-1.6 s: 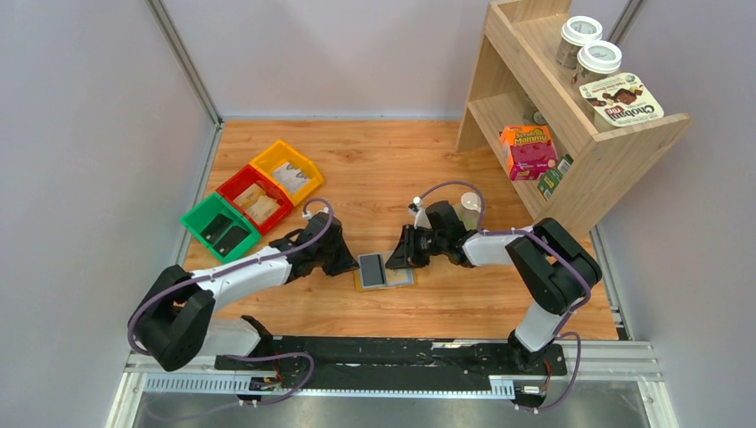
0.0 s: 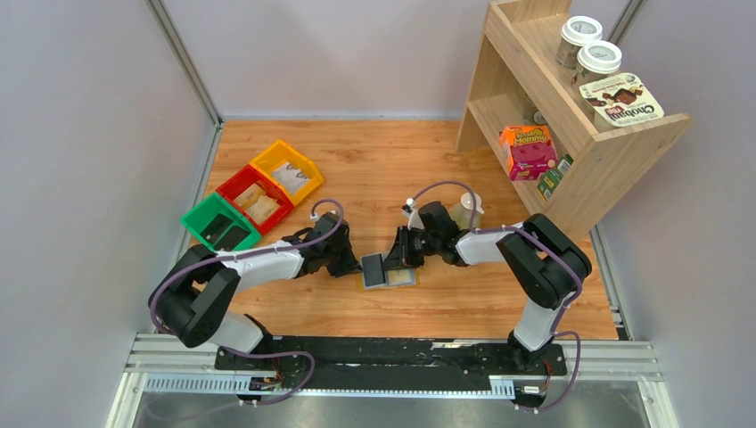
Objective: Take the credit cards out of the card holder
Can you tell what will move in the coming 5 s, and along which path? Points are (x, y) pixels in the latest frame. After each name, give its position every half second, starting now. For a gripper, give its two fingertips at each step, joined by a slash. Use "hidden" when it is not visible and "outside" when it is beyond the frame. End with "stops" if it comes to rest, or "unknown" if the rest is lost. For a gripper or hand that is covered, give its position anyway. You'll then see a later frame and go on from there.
black credit card: (373, 270) (377, 267) (380, 266) (386, 265) (395, 262) (395, 263) (395, 264) (401, 259) (415, 247) (395, 230) (378, 224)
robot's left gripper: (361, 270)/(361, 270) (362, 269)/(362, 269) (366, 267)/(366, 267) (367, 267)/(367, 267) (361, 265)/(366, 263) (384, 260)/(387, 260) (383, 267)/(385, 266) (383, 267)/(385, 267) (376, 261)/(388, 258) (347, 216)/(370, 207) (344, 219)/(364, 204)
robot's right gripper: (382, 267)/(383, 267) (383, 267)/(383, 267) (387, 263)/(387, 263) (395, 262)/(395, 262) (402, 260)/(402, 260) (403, 260)/(403, 260) (402, 260)/(404, 260) (401, 261)/(401, 261) (419, 245)/(419, 245) (402, 232)/(402, 232) (384, 228)/(384, 228)

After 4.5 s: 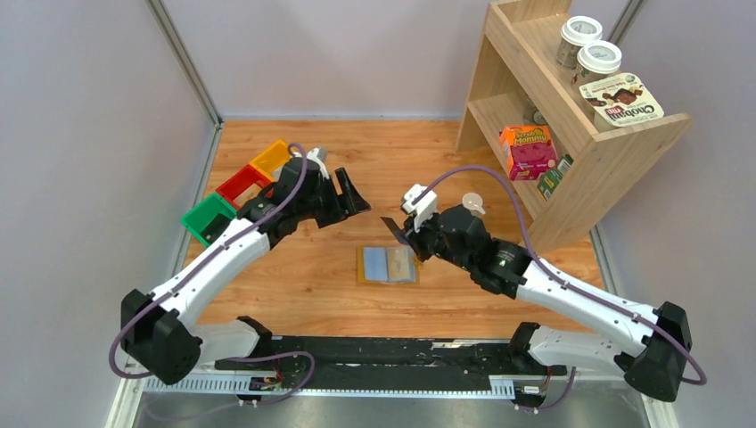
black credit card: (395, 229) (378, 224) (374, 220) (359, 223) (300, 228) (231, 236) (225, 234) (224, 235) (224, 233) hidden (224, 233)
robot's left gripper: (347, 216)/(369, 206) (344, 219)/(364, 204) (358, 215)/(362, 211) (352, 216)/(352, 216) (300, 205)/(300, 205) (215, 220)/(215, 220) (224, 215)/(224, 215) (222, 221)/(228, 216) (198, 224)/(220, 204) (271, 206)/(293, 198) (362, 231)/(377, 231)
robot's right gripper: (401, 232)/(401, 232) (384, 228)/(384, 228) (374, 225)/(374, 225) (381, 230)/(407, 202) (404, 226)/(437, 209) (398, 248)/(426, 229) (400, 250)/(428, 230) (400, 250)/(428, 230) (400, 251)/(428, 232) (394, 257)/(421, 244) (397, 263)/(409, 259)

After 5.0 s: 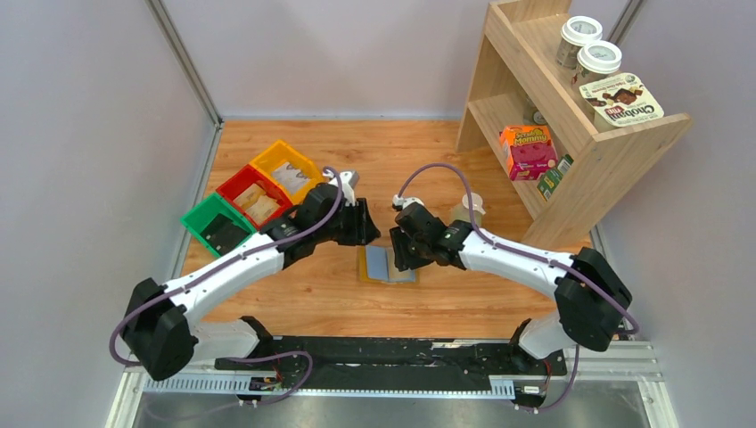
gold credit card: (400, 265) (400, 265) (399, 265) (397, 264) (392, 262) (385, 263) (378, 265) stops
robot's left gripper: (365, 232)/(379, 233) (375, 261)/(382, 261) (367, 270)/(373, 270) (367, 271)/(372, 270) (367, 271)/(372, 271) (359, 274)/(364, 273) (345, 269)/(350, 267) (364, 256)/(367, 255) (365, 267)/(365, 267) stops
robot's right gripper: (397, 264)/(408, 260) (399, 264)/(407, 262) (399, 265)/(409, 263) (396, 264)/(407, 262) (388, 262)/(395, 260) (372, 265)/(385, 262) (365, 276)/(381, 273) (381, 257)/(392, 256) (380, 261)/(388, 261) stops

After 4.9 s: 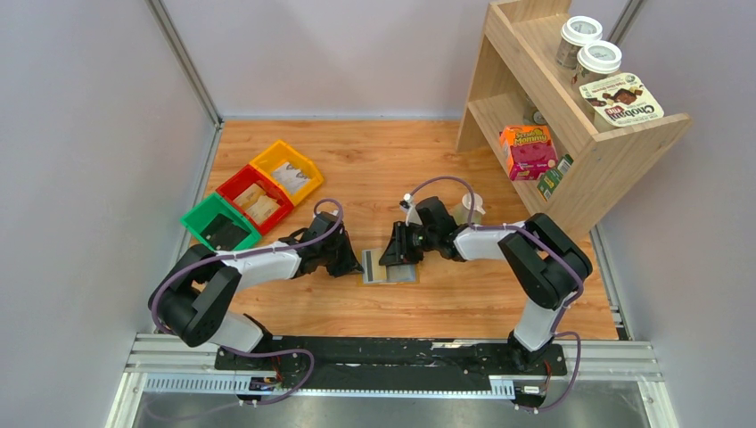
robot's left gripper: (362, 270)/(362, 270) (362, 270)/(362, 270) (362, 270)/(362, 270) (360, 268)/(362, 267) (367, 255)/(368, 255) (365, 266)/(365, 266) (365, 267)/(365, 267) (365, 267)/(365, 267) (366, 267)/(366, 267) (368, 267)/(368, 267) (375, 255)/(380, 254)

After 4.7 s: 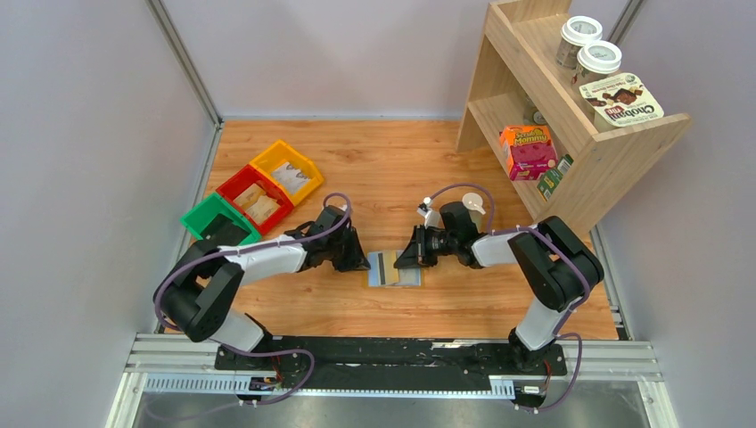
gold credit card: (389, 268) (389, 268) (390, 268) (392, 268) (402, 265) (400, 252) (382, 238) (370, 233) (360, 231) (326, 227) (268, 209)
robot's left gripper: (367, 267)/(370, 266) (380, 258)/(381, 258) (378, 265)/(378, 265) (379, 265)/(379, 265) (379, 265)/(379, 265) (359, 247)/(382, 239) (340, 221)/(364, 206) (352, 233)/(368, 219) (359, 222)/(359, 222) (326, 221)/(326, 221) (263, 205)/(263, 205)
robot's right gripper: (395, 264)/(395, 264) (395, 264)/(395, 264) (397, 265)/(397, 265) (394, 266)/(395, 266) (405, 260)/(405, 260) (414, 251)/(414, 251) (392, 245)/(392, 245) (372, 238)/(372, 238) (367, 247)/(379, 233) (387, 235)/(418, 216) (382, 251)/(408, 234)

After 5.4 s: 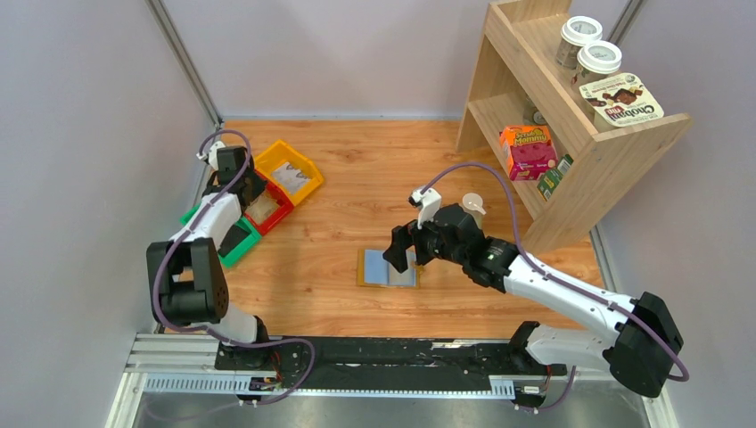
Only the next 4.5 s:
robot's left gripper: (258, 186)/(258, 186) (252, 198)/(265, 186) (241, 182)/(262, 166) (331, 214)/(347, 211) (375, 253)/(385, 253) (368, 268)/(376, 268) stops
robot's right gripper: (385, 255)/(411, 238) (388, 254)/(414, 238) (393, 257)/(421, 242) (399, 263)/(412, 258) (396, 268)/(404, 266) (400, 265)/(409, 264) (399, 269)/(409, 267) (393, 266)/(403, 264) (393, 267)/(403, 265) (384, 257)/(402, 254)

